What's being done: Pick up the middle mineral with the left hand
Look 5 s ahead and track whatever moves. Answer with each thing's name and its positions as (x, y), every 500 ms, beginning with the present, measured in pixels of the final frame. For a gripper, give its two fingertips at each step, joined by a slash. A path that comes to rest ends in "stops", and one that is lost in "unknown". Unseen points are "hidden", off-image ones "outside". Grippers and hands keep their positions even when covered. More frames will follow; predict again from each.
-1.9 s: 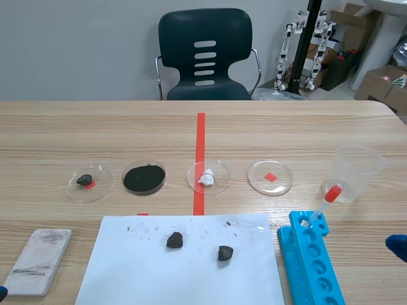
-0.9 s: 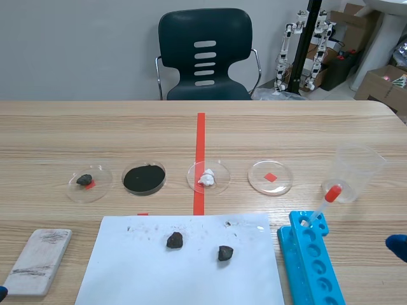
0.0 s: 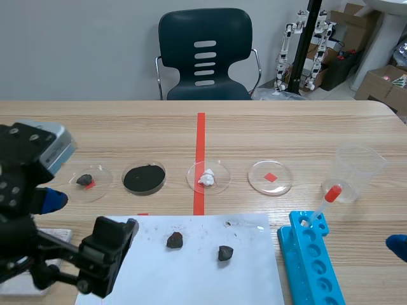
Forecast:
robot's left gripper: (68, 204)/(130, 224) (122, 194)/(185, 198) (149, 204)/(206, 206) (139, 224)/(194, 226) (138, 237)/(192, 240) (142, 235)/(195, 238) (144, 235)/(197, 238) (152, 240)/(193, 243) (161, 242)/(186, 243) (167, 239)/(181, 240) (170, 238)/(180, 238)

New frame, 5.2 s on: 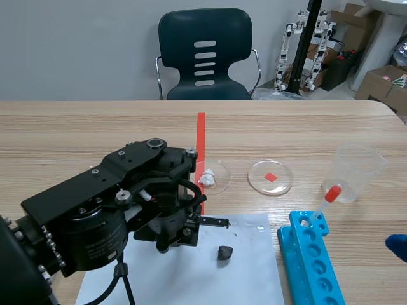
robot's left gripper: (170, 238)/(180, 238) (171, 233)/(181, 234) (174, 226)/(174, 226) (167, 229)/(167, 229) (173, 229)/(173, 229) (163, 228)/(182, 228) (155, 230)/(188, 231) (158, 236)/(192, 236) (172, 236)/(182, 236) (172, 236)/(182, 236) (153, 191)/(162, 192)

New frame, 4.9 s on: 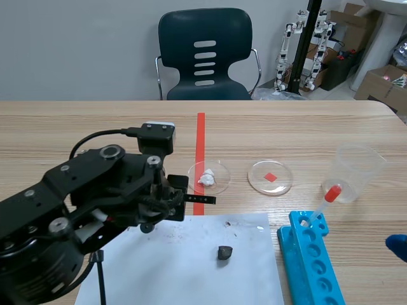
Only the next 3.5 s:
robot's left gripper: (161, 199)/(170, 199) (80, 172)/(92, 173) (42, 197)/(55, 201) (32, 236)/(47, 241) stops

